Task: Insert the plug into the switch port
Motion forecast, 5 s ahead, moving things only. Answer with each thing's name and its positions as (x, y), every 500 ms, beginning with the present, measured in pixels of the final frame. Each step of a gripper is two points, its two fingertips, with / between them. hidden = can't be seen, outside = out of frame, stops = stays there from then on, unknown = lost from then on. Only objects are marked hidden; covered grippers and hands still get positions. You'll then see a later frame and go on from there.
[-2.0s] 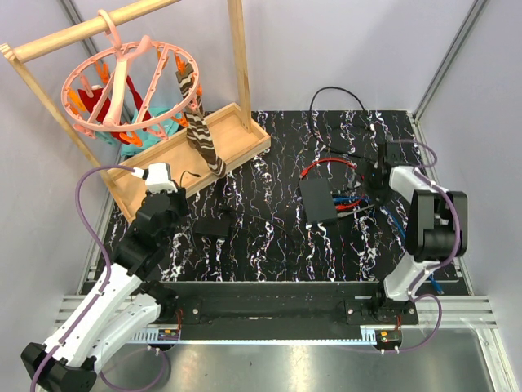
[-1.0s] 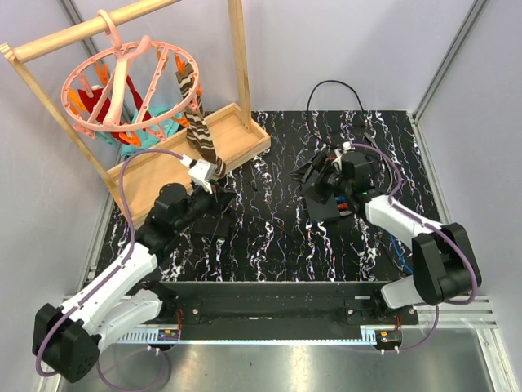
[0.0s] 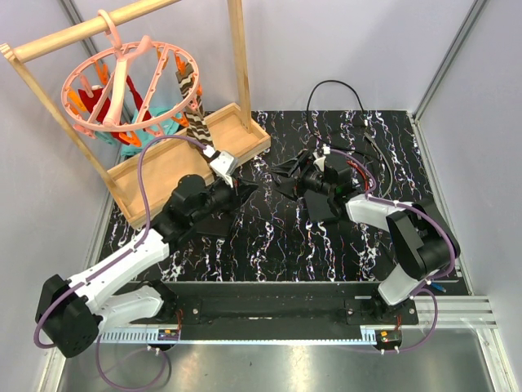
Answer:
black barrel plug on thin cord: (276, 183) (276, 182) (275, 181) (280, 180) (283, 180) (284, 180) (285, 181) (288, 186) (293, 199) (302, 211) (303, 214)
left gripper: (258, 185)/(258, 188) (258, 189)/(258, 192) (250, 199)/(256, 207) (252, 192)/(264, 202) (274, 179)/(284, 191) (282, 180)/(288, 188) (283, 183)/(286, 188) (284, 189)/(285, 191) (287, 198)/(288, 201) (298, 210)/(298, 214) (299, 212)/(299, 216)
right gripper: (272, 169)/(275, 188) (272, 175)/(273, 182) (272, 177)/(273, 180) (277, 176)/(278, 179) (280, 176)/(281, 178) (280, 176)/(281, 178) (282, 176)/(283, 178) (296, 172)/(299, 180) (321, 170)/(324, 189) (333, 176)/(331, 203) (337, 173)/(333, 203)

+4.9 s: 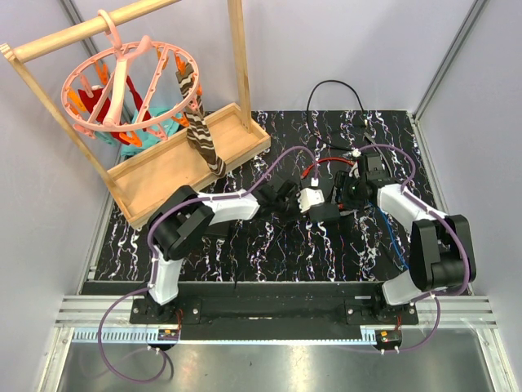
left gripper: (299, 212)/(299, 216) (299, 212)/(299, 216) (299, 211)/(299, 215) (300, 211)/(300, 215) (301, 212)/(301, 216) (302, 212)/(302, 216) (302, 211)/(302, 215) (303, 210)/(303, 214) (303, 209)/(303, 213) (301, 207)/(299, 216) (282, 198)/(278, 216)
right gripper: (337, 173)/(333, 203) (338, 173)/(334, 203) (337, 173)/(333, 203) (336, 174)/(332, 203) (336, 174)/(332, 203) (336, 174)/(332, 203) (336, 174)/(332, 203) (337, 175)/(331, 203) (338, 174)/(330, 203) (338, 171)/(332, 200) (346, 164)/(341, 192)

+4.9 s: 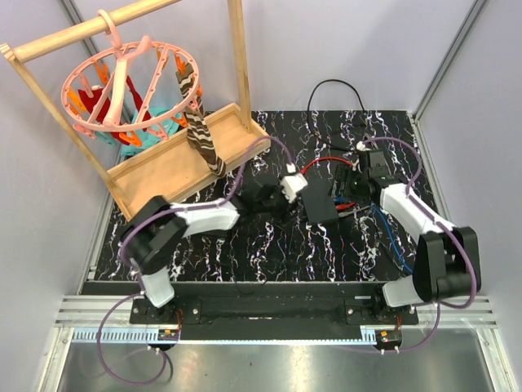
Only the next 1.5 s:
left gripper: (296, 206)/(291, 221) (235, 170)/(234, 196) (173, 163)/(181, 194) (135, 163)/(149, 196)
right gripper: (338, 166)/(334, 195) (375, 158)/(365, 182) (398, 153)/(386, 176) (410, 150)/(397, 174)

